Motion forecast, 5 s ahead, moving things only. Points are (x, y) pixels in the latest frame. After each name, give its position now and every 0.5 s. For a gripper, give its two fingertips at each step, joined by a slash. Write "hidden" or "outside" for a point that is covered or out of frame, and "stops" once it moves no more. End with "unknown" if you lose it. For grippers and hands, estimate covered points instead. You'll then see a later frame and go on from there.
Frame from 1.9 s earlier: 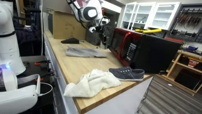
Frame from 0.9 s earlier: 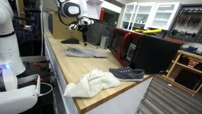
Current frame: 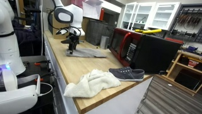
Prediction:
gray cloth: (85, 53) (85, 53) (85, 53) (85, 52) (85, 50) (87, 49) (89, 49) (91, 50) (94, 50) (96, 51) (96, 52)
gripper: (72, 54)/(75, 50) (70, 56)/(73, 53) (71, 55)/(72, 54) (72, 49)/(72, 49) (76, 42)/(76, 41) (82, 38)/(83, 38) (87, 38)/(87, 38) (92, 39)/(92, 39) (97, 39)/(97, 38) (100, 42)/(101, 41) (102, 40)/(106, 36)

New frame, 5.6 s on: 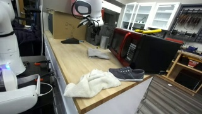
gripper: (94, 41)/(98, 36) (89, 49)/(91, 44) (91, 51)/(90, 47) (91, 48)/(91, 44) (94, 50)/(93, 46) (95, 53)/(94, 49) (95, 53)/(94, 52) (96, 50)/(96, 50) (102, 44)/(102, 44) (109, 40)/(110, 38) (108, 36)/(110, 32)

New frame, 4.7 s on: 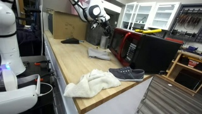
gray cloth: (98, 54) (98, 54) (98, 54) (98, 54) (98, 54) (98, 54) (98, 54) (98, 55) (95, 56) (92, 54) (88, 53)
gripper: (110, 38)/(111, 36) (105, 36)/(106, 32) (92, 42)/(93, 38) (87, 48)/(86, 44) (90, 51)/(88, 48) (94, 50)/(89, 48) (94, 55)/(89, 53) (93, 56)/(91, 55) (88, 56)/(88, 56) (80, 56)/(80, 55) (77, 50)/(77, 50)

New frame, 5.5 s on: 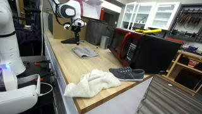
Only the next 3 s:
gripper: (78, 45)/(77, 43) (77, 43)/(73, 40) (77, 43)/(73, 41) (77, 41)/(73, 39) (75, 35)/(71, 34) (76, 28)/(73, 26) (76, 24)/(73, 22)

